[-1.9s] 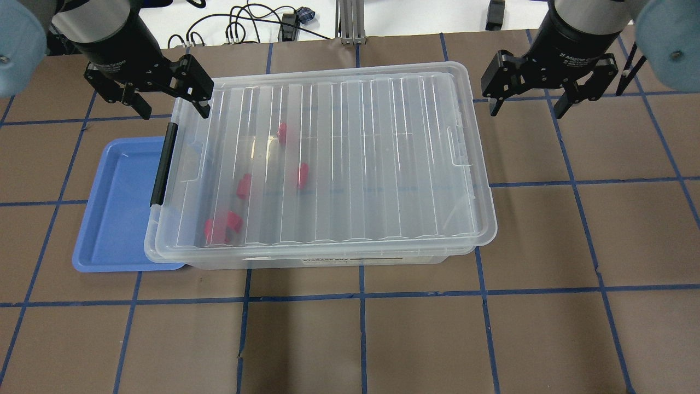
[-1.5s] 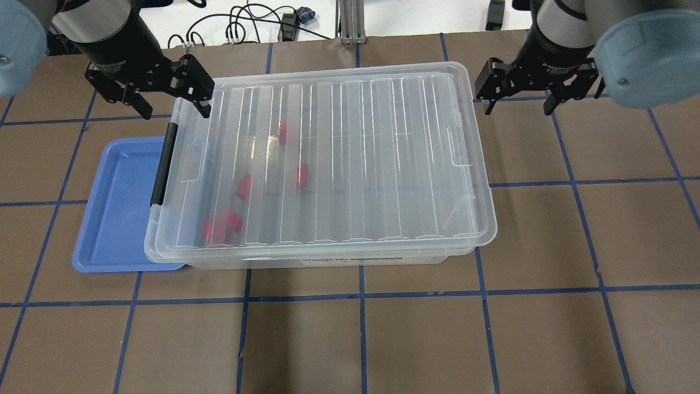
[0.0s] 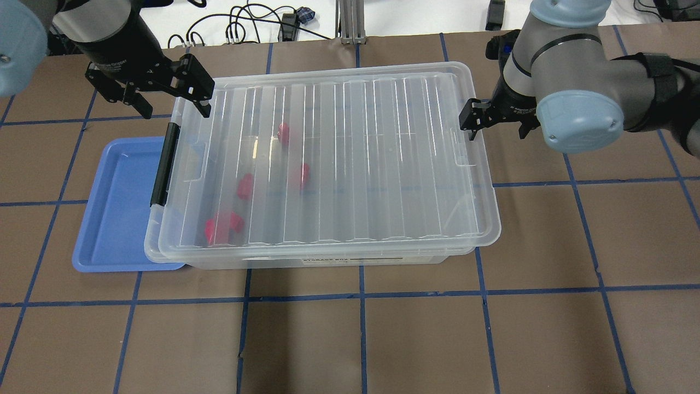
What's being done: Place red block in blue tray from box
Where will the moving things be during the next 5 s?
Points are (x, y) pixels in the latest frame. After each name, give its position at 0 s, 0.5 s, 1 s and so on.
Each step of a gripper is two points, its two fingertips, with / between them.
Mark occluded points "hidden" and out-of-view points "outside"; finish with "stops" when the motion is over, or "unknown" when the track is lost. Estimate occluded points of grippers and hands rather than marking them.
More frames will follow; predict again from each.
clear plastic lid: (328, 158) (354, 157) (379, 157) (415, 157) (432, 157) stops
robot's left gripper: (154, 117)/(207, 115) (154, 117)/(207, 115) (154, 117)/(207, 115) (162, 122)/(214, 120) (184, 148)/(231, 149) (206, 170)/(248, 173) (219, 185)/(256, 189) (224, 189)/(259, 192) (228, 190)/(261, 193) (231, 196)/(256, 198) (233, 186)/(246, 187)
robot's right gripper: (473, 134)/(519, 133) (500, 135)/(549, 131) (532, 135)/(583, 131) (561, 140)/(614, 137) (581, 140)/(636, 140) (584, 137)/(640, 137) (561, 106)/(616, 108) (516, 94)/(575, 95) (502, 105)/(562, 109) stops

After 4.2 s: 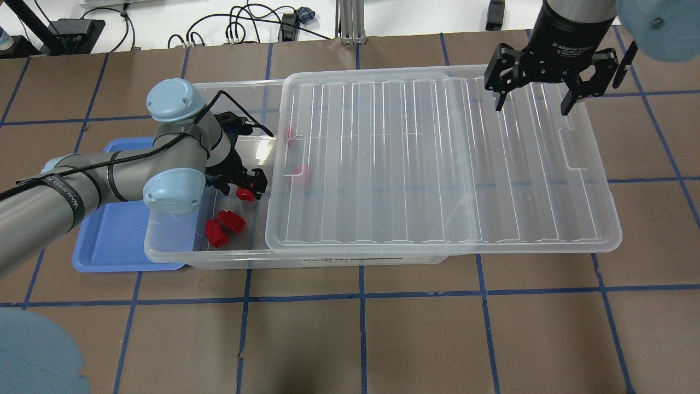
clear plastic lid: (436, 156) (436, 156) (436, 156) (436, 156) (436, 156) (436, 156) (436, 156) (436, 156) (433, 156) (421, 156) (394, 157)
red block: (246, 187) (241, 183) (229, 161) (193, 129) (154, 132) (143, 160) (135, 183) stops
robot's left gripper: (229, 192)/(260, 195) (235, 196)/(250, 198) (229, 170)/(242, 171) (200, 139)/(215, 139) (117, 139)/(130, 140) (111, 169)/(123, 171) (112, 181)/(134, 184) (87, 151)/(123, 155) (115, 128)/(162, 129) (157, 127)/(212, 125) (156, 126)/(212, 125)
robot's right gripper: (501, 106)/(561, 110) (501, 105)/(561, 110) (501, 104)/(560, 108) (501, 104)/(560, 108) (520, 100)/(580, 104) (609, 100)/(675, 102) (675, 131)/outside (639, 160)/(696, 161) (611, 161)/(665, 162) (588, 160)/(641, 161) (558, 160)/(609, 158)

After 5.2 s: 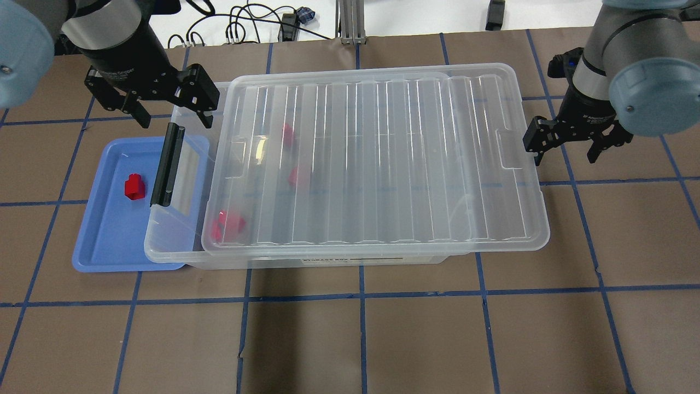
clear plastic lid: (372, 158) (353, 158) (334, 158) (328, 158) stops
robot's right gripper: (540, 160)/(591, 158) (506, 157)/(556, 155) (497, 154)/(546, 151) (497, 142)/(547, 138) (505, 108)/(563, 104) (488, 113)/(547, 114) stops

